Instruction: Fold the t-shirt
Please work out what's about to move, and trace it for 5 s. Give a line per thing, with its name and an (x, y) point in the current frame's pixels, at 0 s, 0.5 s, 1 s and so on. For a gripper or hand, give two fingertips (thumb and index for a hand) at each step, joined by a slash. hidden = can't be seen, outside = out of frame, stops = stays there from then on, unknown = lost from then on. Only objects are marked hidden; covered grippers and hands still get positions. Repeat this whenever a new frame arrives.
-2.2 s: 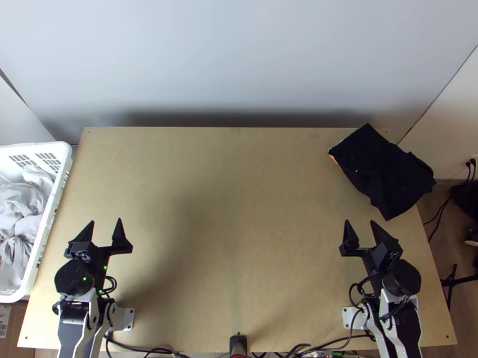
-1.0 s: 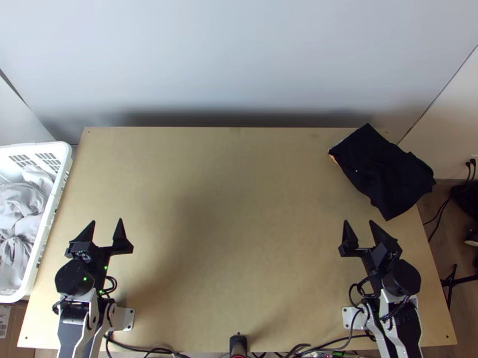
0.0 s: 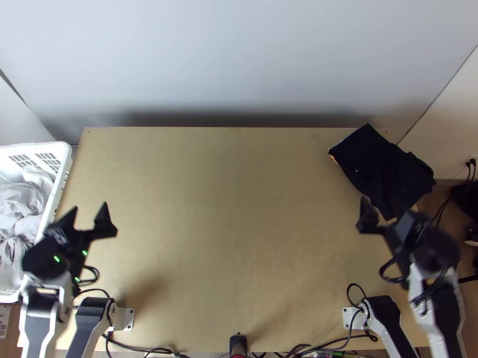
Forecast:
light grey t-shirt: (16, 227) (16, 227) (16, 227) (16, 227) (16, 227) (16, 227) (17, 224) (17, 212) (24, 195) (89, 188) (146, 204)
robot's left gripper: (79, 208)/(109, 204) (41, 190)/(71, 175) outside/(4, 204) outside outside/(7, 240) (8, 253)/(27, 238) (26, 244)/(28, 242) (14, 220)/(14, 220) outside (107, 128)/(107, 129) (226, 203)/(226, 204)
robot's right gripper: (358, 197)/(389, 198) (367, 169)/(400, 172) (344, 183)/(374, 178) (335, 199)/(364, 190) (337, 210)/(365, 198) (340, 210)/(369, 199) (347, 207)/(376, 200) (351, 206)/(380, 201) (345, 207)/(374, 202) (338, 208)/(365, 201) (332, 199)/(359, 190)

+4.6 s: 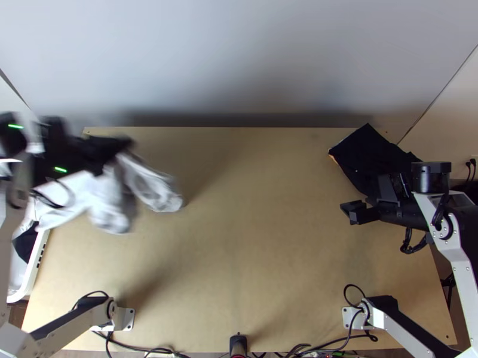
light grey t-shirt: (108, 192) (155, 207) (203, 220) (227, 220) stops
robot's left gripper: (138, 144)/(138, 144) (239, 211)/(239, 211) (304, 220)/(304, 220) (325, 212)/(336, 225) (262, 167)/(279, 184) (196, 191)/(213, 209) (182, 207)/(198, 224) (172, 209)/(190, 225) (165, 204)/(184, 219) (161, 205)/(180, 219) (153, 212)/(173, 226)
robot's right gripper: (337, 206)/(364, 199) (329, 199)/(356, 189) (326, 199)/(353, 188) (343, 197)/(375, 185) (330, 205)/(359, 188) (314, 234)/(337, 213) (299, 275)/(308, 245) (283, 264)/(286, 235) (286, 251)/(290, 224) (285, 237)/(287, 226) (286, 228)/(287, 226)

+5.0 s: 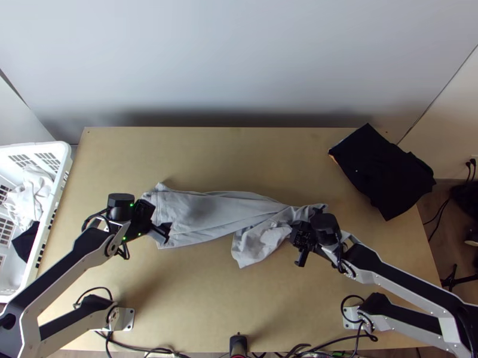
light grey t-shirt: (230, 221) (234, 217) (238, 214) (247, 216) (248, 217) (248, 217) (248, 217) (248, 213) (251, 206) (254, 204) (251, 209)
robot's left gripper: (153, 212)/(173, 226) (152, 237)/(169, 250) (150, 241)/(167, 254) (150, 242)/(167, 255) (149, 242)/(167, 256) (149, 242)/(166, 256) (146, 243)/(163, 256) (143, 242)/(161, 256) (144, 243)/(161, 256) (154, 247)/(170, 261) (178, 233)/(192, 244)
robot's right gripper: (286, 228)/(287, 226) (289, 222)/(289, 221) (305, 201)/(306, 200) (316, 207)/(318, 205) (309, 231)/(328, 210) (303, 239)/(319, 219) (302, 223)/(315, 207) (310, 197)/(310, 197) (319, 170)/(320, 170) (326, 165)/(326, 165) (324, 176)/(324, 176)

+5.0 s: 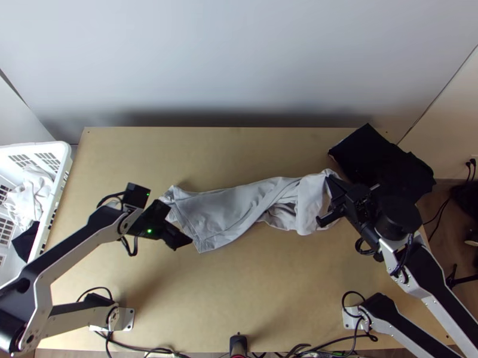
light grey t-shirt: (251, 209) (249, 210) (249, 210) (250, 211) (250, 212) (250, 213) (250, 213) (250, 212) (253, 210) (261, 201) (261, 174)
robot's left gripper: (178, 233)/(192, 244) (190, 237)/(202, 246) (193, 247)/(203, 257) (200, 247)/(211, 256) (205, 259)/(211, 268) (202, 262)/(211, 274) (203, 263)/(212, 275) (211, 263)/(218, 273) (219, 260)/(219, 260) (201, 196)/(201, 196) (140, 133)/(140, 133)
robot's right gripper: (324, 176)/(324, 176) (321, 182)/(321, 182) (319, 182)/(320, 181) (318, 181)/(318, 180) (318, 180)/(318, 180) (316, 178)/(317, 178) (315, 178)/(316, 178) (316, 179)/(316, 178) (316, 176)/(316, 176) (326, 166)/(327, 165) (381, 125)/(382, 125)

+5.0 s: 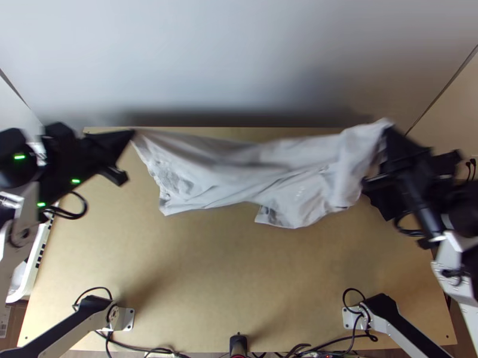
light grey t-shirt: (261, 174) (261, 181) (247, 202) (265, 165) (281, 211) (277, 257) (267, 250) (257, 242) (254, 227) (252, 212) (252, 212)
robot's left gripper: (140, 133)/(140, 133) (52, 131)/(52, 131) (75, 140)/(75, 140) (135, 114)/(135, 114) (108, 168)/(108, 168) (109, 224)/(109, 224) (179, 188)/(179, 188) (184, 167)/(184, 167) (175, 146)/(175, 146) stops
robot's right gripper: (381, 125)/(382, 125) (476, 137)/(477, 137) (430, 141)/(431, 141) (370, 93)/(371, 92) outside (463, 211)/(463, 211) (317, 180)/(318, 180) (309, 153)/(309, 153) (306, 131)/(306, 131) (307, 126)/(308, 125) (315, 126)/(339, 126)

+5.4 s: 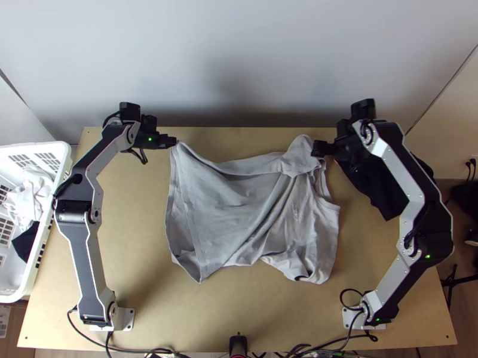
light grey t-shirt: (252, 212) (252, 212) (252, 211) (252, 211) (252, 208) (252, 204) (250, 202) (247, 200) stops
human hand: outside outside outside outside outside outside (270, 355)/(295, 341) (267, 353)/(290, 333) outside outside outside
robot's left gripper: (175, 146)/(175, 146) (173, 143)/(173, 143) (168, 143)/(168, 143) (166, 141)/(166, 141) (166, 142)/(166, 142) (167, 142)/(167, 142) (159, 144)/(159, 144) (148, 153)/(148, 153) (137, 159)/(156, 157) (144, 168)/(164, 174) (165, 218)/(179, 236)
robot's right gripper: (308, 154)/(330, 157) (298, 162)/(314, 164) (302, 159)/(318, 162) (306, 164)/(309, 164) (302, 125)/(302, 125) (295, 106)/(296, 106) (284, 110)/(284, 110) (285, 108)/(285, 108) (280, 102)/(303, 97) (283, 132)/(307, 130) (303, 196)/(327, 190)

